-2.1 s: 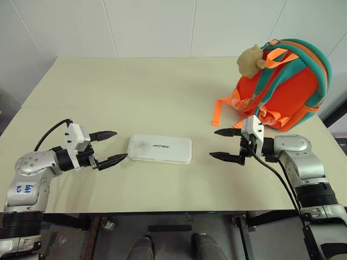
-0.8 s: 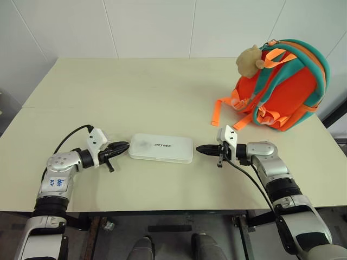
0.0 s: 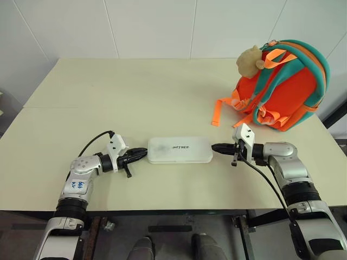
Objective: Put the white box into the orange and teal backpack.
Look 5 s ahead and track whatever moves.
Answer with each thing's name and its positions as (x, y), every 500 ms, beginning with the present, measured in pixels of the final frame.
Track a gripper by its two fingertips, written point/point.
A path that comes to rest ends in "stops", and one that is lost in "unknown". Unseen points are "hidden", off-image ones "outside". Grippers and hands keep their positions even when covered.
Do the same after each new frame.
white box: (180, 150) (182, 152) (183, 153) (183, 154) (182, 153) (182, 152) (184, 152) (184, 146) (166, 126) (164, 132) (151, 128)
orange and teal backpack: (283, 87) (283, 87) (283, 87) (283, 87) (283, 87) (283, 87) (283, 87) (283, 87) (283, 87) (283, 87) (270, 85)
tan plush zipper charm: (250, 62) (250, 62) (250, 62) (250, 62) (250, 62) (250, 62) (250, 62) (250, 62) (250, 62) (250, 62) (234, 62)
left gripper: (147, 149)/(147, 153) (150, 151)/(152, 153) (151, 153)/(154, 153) (152, 155)/(156, 153) (158, 160)/(164, 157) (165, 159)/(172, 154) (166, 160)/(173, 150) (164, 156)/(169, 151) (148, 141)/(152, 137) (146, 148)/(150, 144) (135, 145)/(139, 141)
right gripper: (211, 146)/(211, 148) (214, 149)/(214, 156) (216, 152)/(215, 163) (218, 154)/(216, 171) (215, 154)/(213, 173) (214, 155)/(211, 175) (219, 160)/(218, 180) (229, 153)/(224, 172) (271, 111)/(253, 124) (262, 91)/(245, 96) (235, 88)/(226, 88)

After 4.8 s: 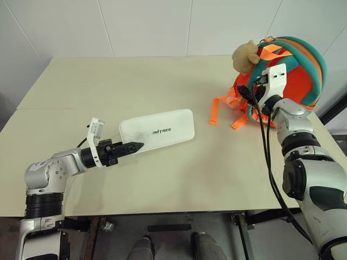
white box: (157, 132) (136, 121) (114, 110) (115, 99) (128, 117) (165, 117) (193, 119) hidden hidden hidden hidden
orange and teal backpack: (280, 84) (246, 92) (209, 111) (209, 119) (211, 122) stops
tan plush zipper charm: (245, 57) (209, 79) (180, 111) (182, 121) (183, 125) (183, 130) (181, 130) (180, 130) (177, 127) stops
left gripper: (140, 148)/(144, 144) (122, 140)/(125, 136) (102, 134)/(105, 129) (100, 129)/(103, 124) (109, 132)/(113, 138) (148, 119)/(148, 132) (180, 122)/(179, 133) (183, 118)/(179, 137) (160, 117)/(162, 141) (162, 116)/(164, 147) (170, 117)/(174, 144)
right gripper: (250, 86)/(237, 87) (211, 99)/(208, 98) (200, 129)/(197, 128) (207, 142)/(204, 143) (208, 146)/(205, 147) (206, 149)/(203, 150) (203, 149)/(199, 151) (201, 150)/(198, 151) (200, 149)/(197, 150) (198, 148)/(195, 149) (197, 148)/(194, 149)

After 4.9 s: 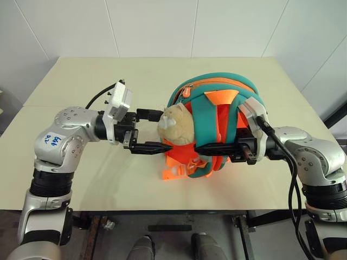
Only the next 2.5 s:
tan plush zipper charm: (177, 125) (176, 122) (142, 114) (149, 138) (150, 149) (149, 149)
left gripper: (169, 116)/(173, 147) (173, 119)/(176, 133) (137, 111)/(140, 123) (145, 136)/(148, 146) (139, 143)/(145, 159) (131, 138)/(139, 160)
right gripper: (197, 148)/(194, 149) (196, 147)/(192, 148) (195, 148)/(192, 149) (196, 147)/(192, 147) (212, 137)/(204, 146) (241, 134)/(231, 152)

